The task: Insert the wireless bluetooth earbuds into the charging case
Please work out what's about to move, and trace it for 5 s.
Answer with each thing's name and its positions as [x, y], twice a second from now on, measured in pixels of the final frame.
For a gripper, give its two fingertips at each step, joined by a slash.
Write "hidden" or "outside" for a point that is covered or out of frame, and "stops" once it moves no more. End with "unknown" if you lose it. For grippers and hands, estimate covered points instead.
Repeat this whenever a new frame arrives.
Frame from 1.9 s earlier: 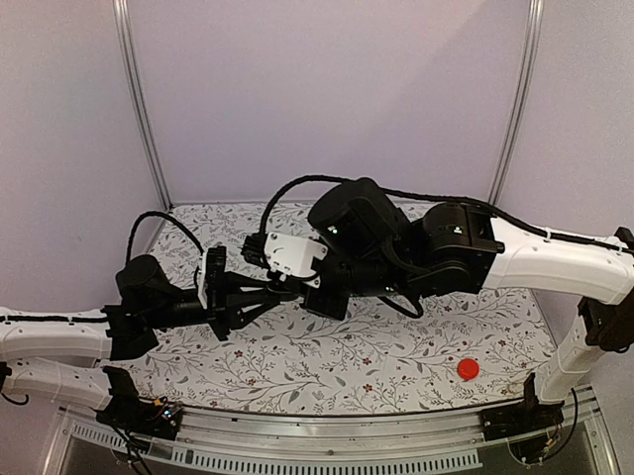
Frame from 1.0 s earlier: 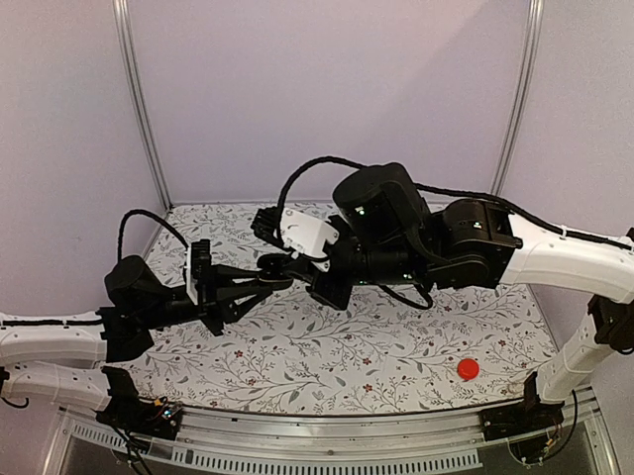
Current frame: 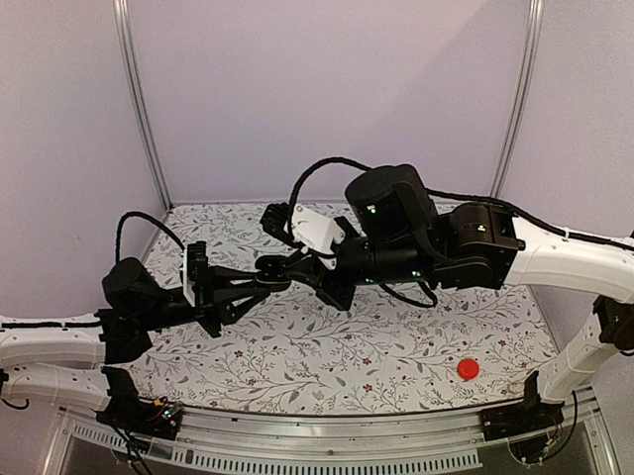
black earbud charging case: [272, 273] [271, 270] [273, 275] [279, 281] [285, 287] [290, 290] [294, 290] [296, 294] [298, 289] [300, 278] hidden
robot's left gripper: [267, 279]/[268, 290] [265, 277]/[267, 288] [267, 281]/[268, 292] [272, 290]/[273, 301] [278, 292]/[278, 303] [282, 296]/[281, 307] [288, 296]/[288, 307] [289, 292]/[289, 303] [288, 289]/[287, 298] [292, 277]/[292, 286] [302, 276]/[302, 283]
robot's right gripper: [286, 270]/[290, 261] [290, 272]/[297, 254] [319, 242]/[331, 221] [342, 212]/[353, 197] [340, 217]/[352, 202] [323, 233]/[333, 217] [303, 260]/[309, 241] [295, 279]/[299, 258] [322, 258]/[325, 237] [316, 284]/[323, 239] [306, 290]/[318, 245]

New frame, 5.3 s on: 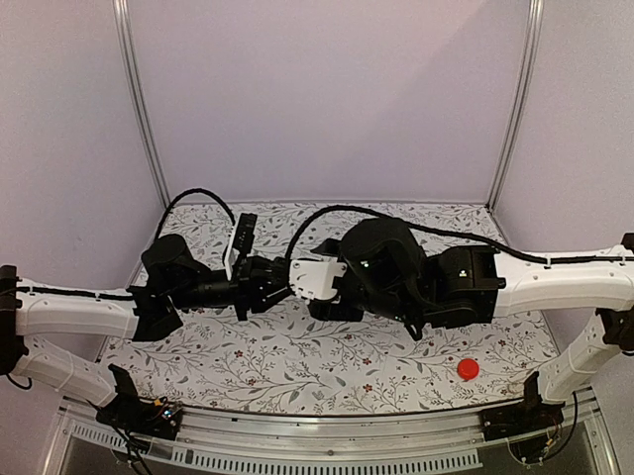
black earbud charging case: hidden hidden hidden [366, 229] [377, 251] stops
robot's left gripper: [302, 274]/[302, 280] [304, 274]/[305, 279] [292, 253]/[301, 275] [237, 234]/[258, 239] [240, 244]/[262, 249] [240, 245]/[263, 250] [241, 246]/[264, 251] [241, 259]/[263, 263] stops
robot's right gripper: [305, 292]/[314, 252] [307, 284]/[313, 257] [310, 276]/[316, 252] [364, 238]/[376, 230] [371, 254]/[382, 249] [368, 260]/[385, 253] [388, 249]/[419, 242] [437, 320]/[475, 321] [449, 350]/[486, 357] [448, 366]/[481, 378] [450, 364]/[468, 371]

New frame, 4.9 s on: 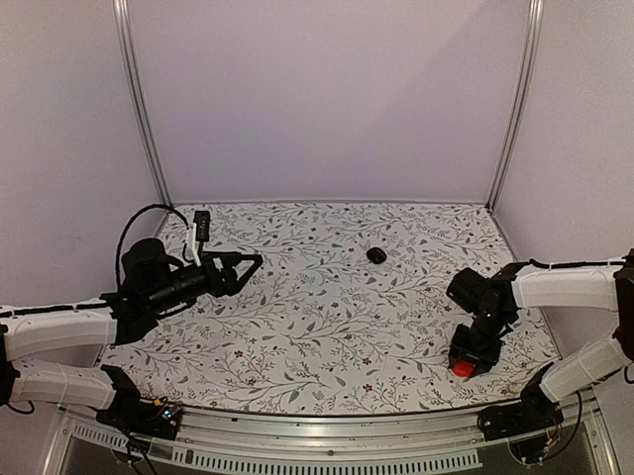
red earbud charging case: [463, 367] [445, 354] hidden hidden hidden [332, 332] [330, 332] stops
robot's left gripper: [241, 256]/[261, 259] [240, 259]/[260, 262] [232, 260]/[253, 262] [229, 264]/[253, 266] [244, 273]/[268, 281] [264, 294]/[284, 305] [273, 303]/[293, 315] [289, 311]/[307, 330] [310, 322]/[321, 348] [322, 318]/[331, 341] [323, 322]/[331, 340]
robot's right gripper: [452, 366]/[470, 373] [384, 338]/[404, 335] [329, 342]/[338, 325] [326, 336]/[342, 299] [340, 324]/[366, 306] [330, 327]/[346, 313] [325, 335]/[336, 326] [333, 337]/[341, 331] [361, 295]/[371, 292] [368, 289]/[377, 287] [368, 293]/[377, 291]

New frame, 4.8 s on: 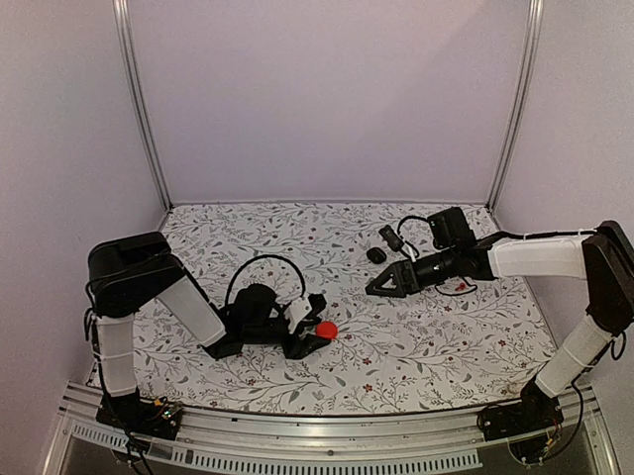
red earbud charging case: [326, 332] [327, 330] [335, 335] [342, 343] [349, 351] [352, 355] [353, 357] [355, 332] [360, 288] [361, 266] [359, 263]
robot's left gripper: [321, 322]/[329, 342] [324, 323]/[331, 339] [333, 326]/[337, 347] [352, 329]/[352, 355] [352, 338]/[350, 364] [353, 340]/[351, 366] [354, 340]/[351, 366] [354, 337]/[351, 368] [319, 285]/[335, 341] [317, 249]/[343, 294] [325, 243]/[347, 272]
robot's right gripper: [368, 290]/[377, 288] [369, 295]/[377, 294] [373, 313]/[377, 316] [366, 339]/[364, 339] [362, 347]/[360, 347] [358, 351]/[356, 352] [356, 352]/[355, 353] [355, 353]/[354, 353] [363, 300]/[362, 300] [371, 253]/[370, 250] [364, 264]/[362, 260]

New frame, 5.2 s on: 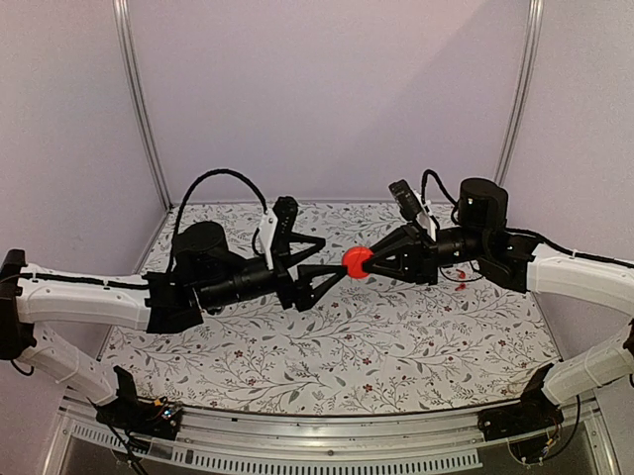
red earbud charging case: [358, 262] [357, 261] [356, 260] [355, 260] [355, 261] [355, 261] [355, 262] [367, 224] [347, 211] [336, 212] [331, 216]
robot's left gripper: [323, 242]/[345, 267] [307, 227]/[329, 247] [309, 238]/[327, 267] [332, 233]/[350, 263] [333, 233]/[353, 259] [323, 228]/[344, 252] [314, 233]/[333, 262] [304, 238]/[314, 274] [322, 234]/[327, 259] [325, 234]/[331, 255] [329, 236]/[334, 257]
robot's right gripper: [363, 266]/[361, 261] [362, 268]/[360, 263] [362, 262]/[359, 257] [361, 263]/[358, 258] [360, 265]/[358, 260] [361, 270]/[359, 265] [363, 267]/[361, 262] [377, 230]/[373, 225] [356, 218]/[352, 213] [347, 219]/[343, 213] [341, 224]/[337, 218]

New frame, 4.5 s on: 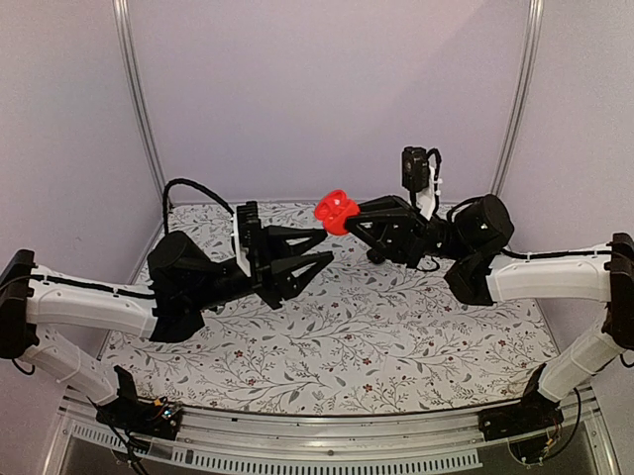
red earbud charging case: [336, 212] [331, 217] [329, 224] [330, 225] [330, 229] [324, 248] [477, 442] hidden hidden hidden hidden
robot's left gripper: [326, 234]/[332, 255] [329, 236]/[334, 256] [329, 235]/[333, 254] [329, 236]/[333, 251] [328, 240]/[330, 250] [314, 255]/[315, 264] [318, 270]/[318, 280] [320, 311]/[329, 350] [263, 246]/[289, 264] [180, 241]/[209, 233] [161, 233]/[190, 222]
robot's right gripper: [346, 220]/[341, 214] [340, 224]/[336, 219] [337, 232]/[334, 226] [338, 235]/[335, 228] [339, 246]/[332, 231] [353, 259]/[344, 242] [346, 271]/[341, 255] [383, 239]/[395, 231] [394, 244]/[410, 240] [435, 228]/[451, 233] [464, 213]/[480, 218]

